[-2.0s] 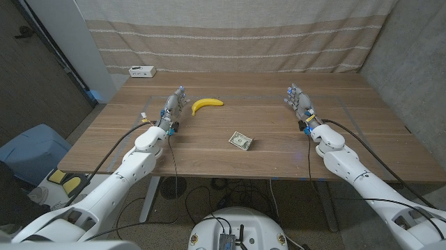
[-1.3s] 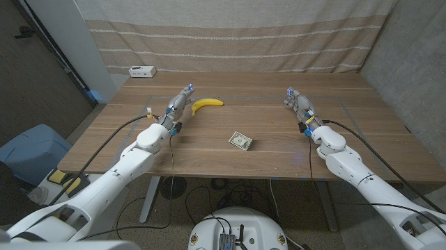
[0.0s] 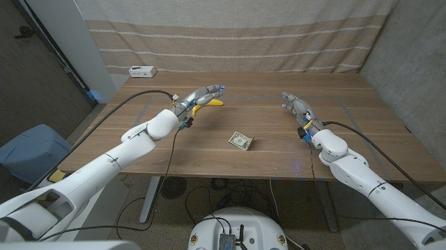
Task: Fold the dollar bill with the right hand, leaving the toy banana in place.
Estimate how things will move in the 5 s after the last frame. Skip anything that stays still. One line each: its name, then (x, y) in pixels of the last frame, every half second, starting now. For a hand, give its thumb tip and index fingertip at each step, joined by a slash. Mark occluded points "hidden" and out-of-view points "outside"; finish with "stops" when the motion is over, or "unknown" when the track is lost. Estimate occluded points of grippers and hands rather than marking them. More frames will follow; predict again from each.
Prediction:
left robot hand: (222, 94)/(224, 87) (228, 101)/(230, 90) (233, 107)/(236, 93) (235, 113)/(240, 99) (235, 120)/(243, 109) (236, 128)/(243, 118) (232, 133)/(240, 126) (231, 134)/(236, 131) (232, 136)/(236, 133) (233, 137)/(235, 135) (232, 140)/(235, 137)
right robot hand: (282, 106)/(283, 94) (284, 108)/(285, 97) (286, 111)/(287, 100) (287, 113)/(288, 103) (288, 116)/(288, 104) (289, 119)/(289, 108) (289, 121)/(289, 110) (288, 123)/(289, 111) (288, 125)/(289, 113) stops

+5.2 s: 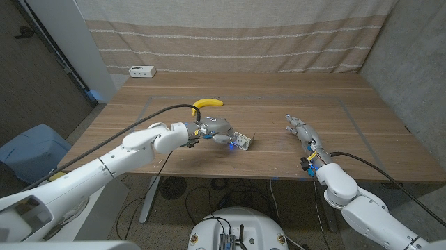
right robot hand: (286, 128)/(287, 117) (286, 129)/(286, 118) (285, 131)/(284, 121) (279, 138)/(276, 131) (272, 140)/(267, 137) (265, 145)/(260, 140) (259, 148)/(255, 142) (253, 145)/(249, 139) (249, 142)/(246, 135) (247, 141)/(242, 133) (246, 140)/(239, 133)

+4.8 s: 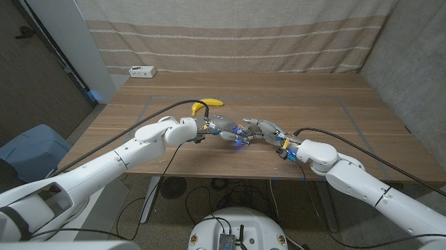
left robot hand: (238, 139)/(241, 136) (237, 139)/(240, 136) (232, 136)/(234, 132) (229, 123)/(229, 119) (230, 125)/(231, 122) (232, 131)/(234, 128) (234, 134)/(237, 131) (236, 137)/(239, 133) stops
right robot hand: (247, 140)/(240, 132) (245, 142)/(238, 134) (242, 144)/(237, 137) (241, 144)/(236, 138) (241, 144)/(236, 138) (241, 144)/(237, 137) (242, 143)/(238, 136) (243, 142)/(239, 135) (246, 138)/(242, 132) (249, 132)/(246, 128) (253, 126)/(249, 125)

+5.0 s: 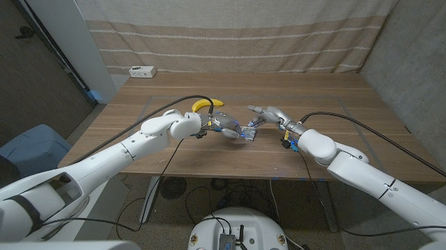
right robot hand: (253, 126)/(249, 125) (254, 129)/(250, 129) (255, 132)/(250, 131) (259, 134)/(255, 133) (265, 133)/(260, 132) (262, 132)/(256, 131) (258, 131)/(253, 130) (258, 130)/(254, 129) (264, 128)/(259, 126) (268, 124)/(262, 121) (270, 120)/(265, 118)

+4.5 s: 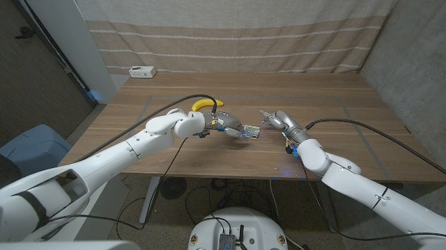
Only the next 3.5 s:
left robot hand: (243, 135)/(247, 134) (243, 130)/(248, 128) (243, 125)/(248, 121) (242, 118)/(249, 111) (241, 109)/(244, 100) (235, 102)/(238, 92) (227, 99)/(228, 86) (222, 97)/(222, 82)
right robot hand: (268, 124)/(262, 122) (270, 120)/(265, 118) (272, 116)/(268, 115) (275, 113)/(270, 111) (280, 111)/(274, 106) (280, 109)/(277, 102) (280, 107)/(279, 98) (280, 106)/(281, 95)

